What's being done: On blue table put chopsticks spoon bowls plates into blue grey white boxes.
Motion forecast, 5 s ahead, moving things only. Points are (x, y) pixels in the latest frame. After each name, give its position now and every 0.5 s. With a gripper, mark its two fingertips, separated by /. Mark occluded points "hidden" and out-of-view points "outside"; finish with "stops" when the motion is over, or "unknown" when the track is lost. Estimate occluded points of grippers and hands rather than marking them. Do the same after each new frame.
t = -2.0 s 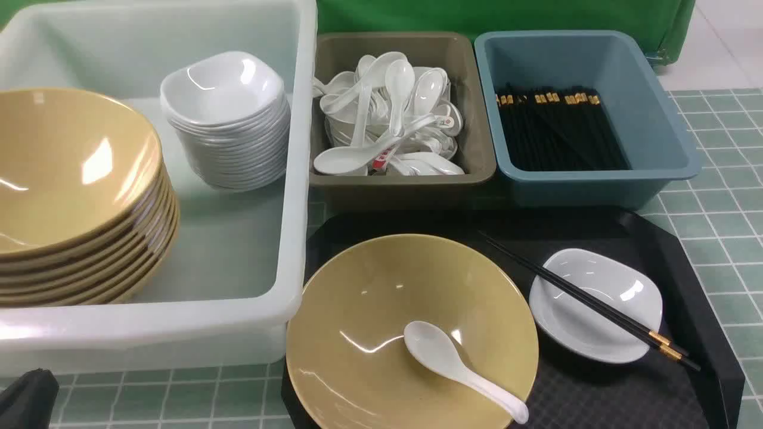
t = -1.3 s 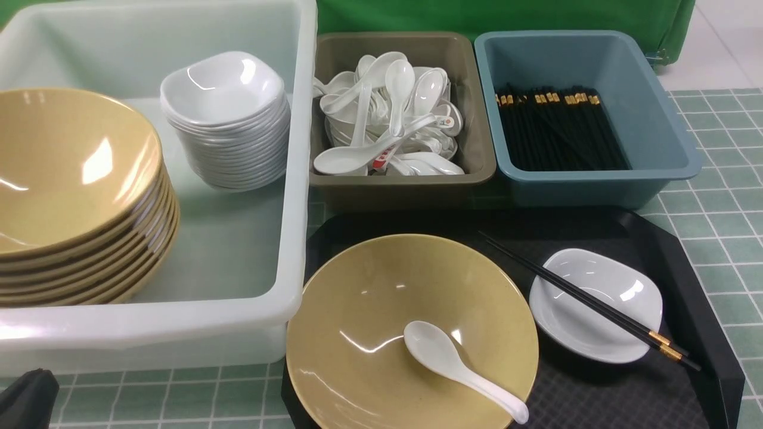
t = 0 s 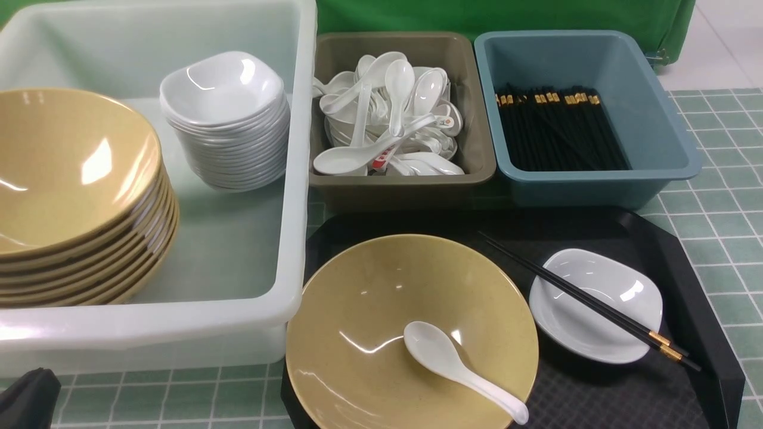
black chopsticks with gold bands: (590, 302) (590, 302) (590, 302) (590, 302) (590, 302) (590, 302) (611, 302) (598, 250) (577, 185) (560, 133) hidden
robot's left gripper: (48, 383)/(48, 383) (67, 351)/(67, 351) (10, 302)/(10, 302) (75, 279)/(75, 279) (311, 294)/(311, 294) (374, 302)/(374, 302) (380, 292)/(380, 292) (427, 152)/(427, 152) (444, 47)/(444, 47) (343, 108)/(343, 108) (245, 296)/(245, 296)
robot's right gripper: outside outside outside outside (661, 287)/(664, 284) (578, 303)/(603, 272) (593, 310)/(601, 301) (593, 150)/(605, 142) (576, 65)/(589, 64) (560, 104)/(605, 86) (435, 275)/(470, 231)

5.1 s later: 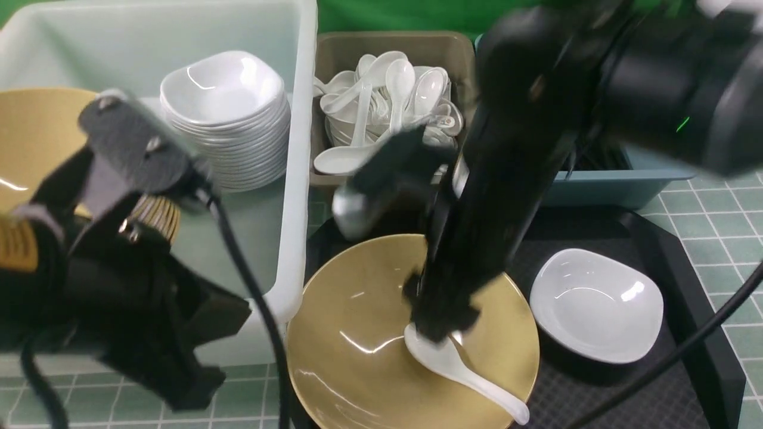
white soup spoon: (459, 368) (460, 379) (439, 229) (435, 69) (402, 88) (391, 91) (391, 91) (391, 91) hidden hidden (391, 91)
large tan bowl: (412, 337) (412, 337) (412, 337) (412, 337) (412, 337) (421, 337) (444, 317) (342, 214) (43, 110) (41, 162) (41, 162)
robot's left gripper: (237, 316)/(237, 316) (235, 317)/(235, 317) (203, 204)/(203, 204) (239, 135)/(239, 135) (309, 160)/(316, 164) (393, 236)/(422, 270) (403, 261)/(406, 265) (233, 97)/(235, 97) outside outside (75, 59)/(148, 65)
robot's right gripper: (430, 334)/(461, 286) (435, 403)/(462, 360) (432, 240)/(447, 220) (394, 26)/(428, 12) (454, 63)/(482, 43) (572, 133)/(574, 130) (576, 168)/(579, 165) (386, 83)/(389, 77) (286, 121)/(288, 115) (306, 104)/(308, 98) (474, 126)/(476, 121)

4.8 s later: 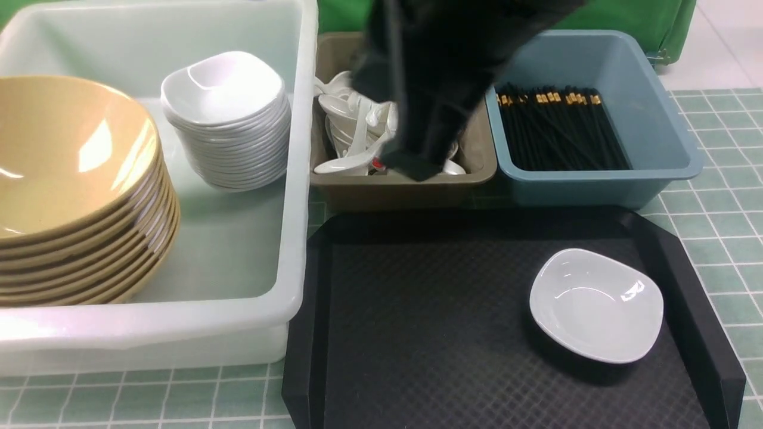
small white dish: (596, 305) (596, 305) (596, 305) (571, 296) (355, 145) (208, 50) (222, 77) (221, 84) stops
robot's left gripper: outside (374, 186)/(423, 211) (522, 247)/(562, 274) (561, 271)/(565, 273) (337, 16)/(339, 16) (165, 26)/(166, 25) (174, 51)/(204, 50) outside outside outside outside
robot's right gripper: (375, 86)/(377, 81) (652, 238)/(655, 234) outside (762, 275)/outside (525, 118)/(528, 115) (403, 169)/(406, 164) (405, 163)/(408, 158) (473, 135)/(477, 130) (526, 98)/(531, 93) (663, 188)/(668, 181) (652, 236)/(656, 230)

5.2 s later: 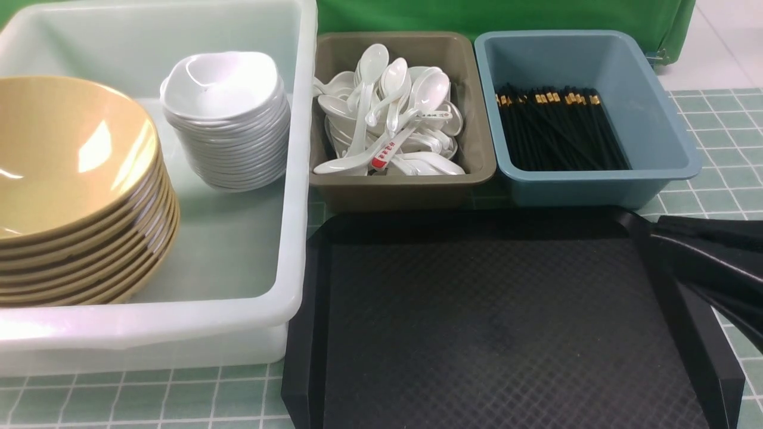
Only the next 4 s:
robot's left gripper: outside outside outside outside outside (19, 327)/(20, 327) (55, 383)/(56, 383) stops
robot's right gripper: (650, 243)/(654, 236) outside outside outside stops

